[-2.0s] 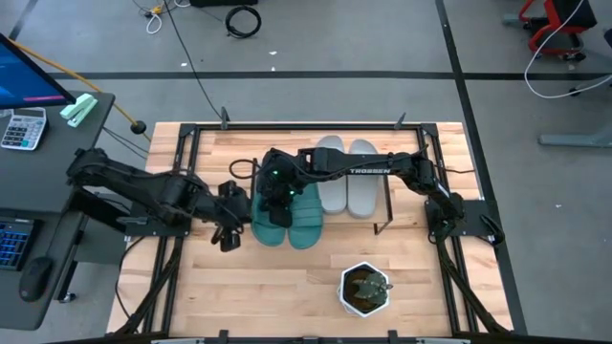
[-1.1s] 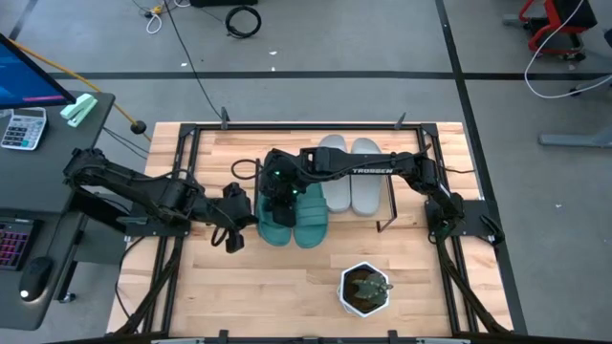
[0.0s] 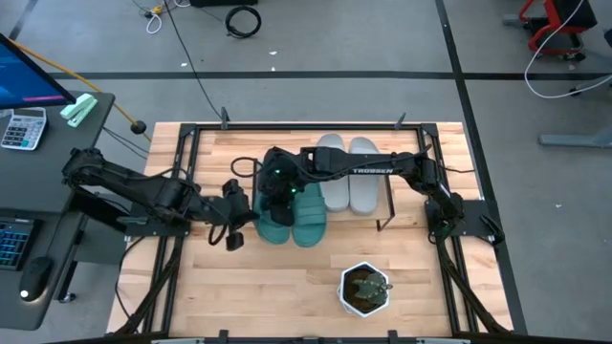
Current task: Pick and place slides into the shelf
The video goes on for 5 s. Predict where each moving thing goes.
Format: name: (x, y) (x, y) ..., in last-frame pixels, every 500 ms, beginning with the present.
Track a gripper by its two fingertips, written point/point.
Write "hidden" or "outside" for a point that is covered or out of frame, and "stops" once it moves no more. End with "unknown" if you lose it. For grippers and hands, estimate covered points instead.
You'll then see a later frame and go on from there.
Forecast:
teal slide sandal: (272, 200) (266, 201) (265, 201) (264, 201) (264, 201) (260, 191) (268, 199) (268, 211) stops
robot's left gripper: (262, 212)/(262, 213) (265, 211)/(265, 212) (264, 208)/(265, 209) (263, 204)/(263, 204) (260, 202)/(260, 202) (245, 194)/(245, 194) (238, 189)/(238, 189) (238, 187)/(238, 188) (238, 187)/(238, 188) (237, 195)/(237, 196) (241, 207)/(241, 208)
robot's right gripper: (261, 211)/(261, 208) (257, 203)/(257, 197) (269, 196)/(269, 189) (267, 202)/(267, 194) (265, 205)/(265, 202) (260, 198)/(260, 198) (270, 205)/(269, 205) (268, 218)/(268, 217) (266, 214)/(266, 214) (268, 216)/(268, 215) (272, 218)/(272, 218)

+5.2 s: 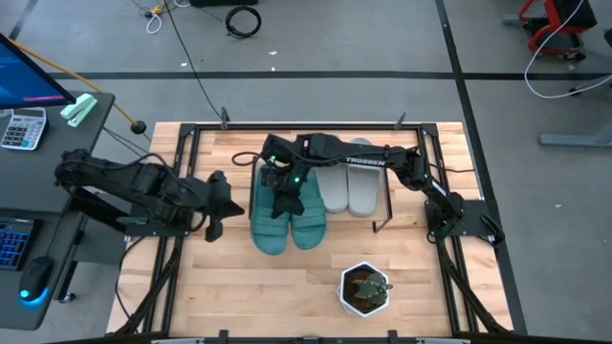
robot's left gripper: (244, 211)/(244, 212) (245, 212)/(245, 213) (245, 212)/(245, 213) (255, 198)/(255, 198) (266, 168)/(266, 168) (269, 156)/(269, 156) (271, 159)/(271, 159) (269, 165)/(269, 165) (241, 159)/(241, 159) (223, 159)/(223, 159) (224, 162)/(224, 162)
robot's right gripper: (272, 218)/(272, 217) (267, 202)/(267, 196) (269, 192)/(269, 185) (293, 183)/(292, 176) (326, 166)/(326, 165) (349, 172)/(349, 171) (367, 173)/(367, 173) (376, 173)/(376, 173) stops

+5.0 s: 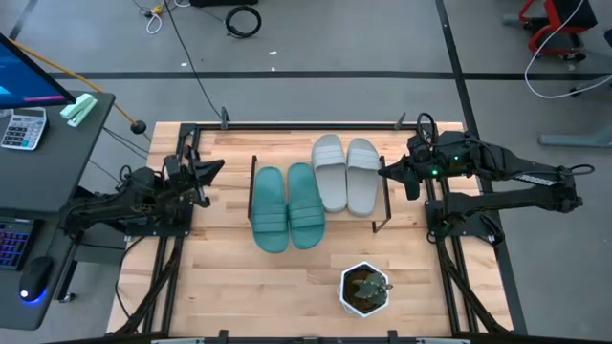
robot's left gripper: (224, 162)/(224, 162) (227, 168)/(227, 168) (235, 177)/(235, 177) (236, 181)/(237, 182) stops
robot's right gripper: (377, 172)/(377, 172) (379, 174)/(379, 174) (379, 172)/(379, 172) (380, 170)/(380, 170) (400, 159)/(400, 159) (435, 159)/(435, 159) (408, 172)/(408, 172) (394, 176)/(394, 176) (388, 192)/(388, 192) (390, 200)/(390, 200) (385, 203)/(385, 203)

